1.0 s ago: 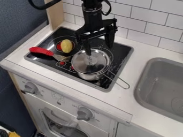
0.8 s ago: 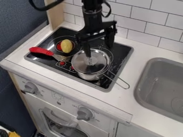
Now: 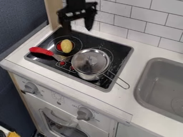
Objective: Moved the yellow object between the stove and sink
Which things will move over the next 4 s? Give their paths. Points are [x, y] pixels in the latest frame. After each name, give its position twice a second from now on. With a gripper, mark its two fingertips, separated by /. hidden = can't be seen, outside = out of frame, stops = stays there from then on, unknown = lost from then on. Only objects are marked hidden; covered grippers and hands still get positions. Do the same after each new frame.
yellow potato: [66, 46] [66, 46] [66, 46] [67, 46] [66, 44] [81, 38] [107, 31] [119, 41] [131, 52]
black robot gripper: [68, 34]/[89, 30] [62, 41]/[82, 38] [56, 45]/[75, 45] [57, 48]/[74, 47] [59, 48]/[74, 46] [73, 42]/[89, 41] [98, 35]/[115, 34] [110, 45]/[126, 46] [122, 55]/[138, 57]

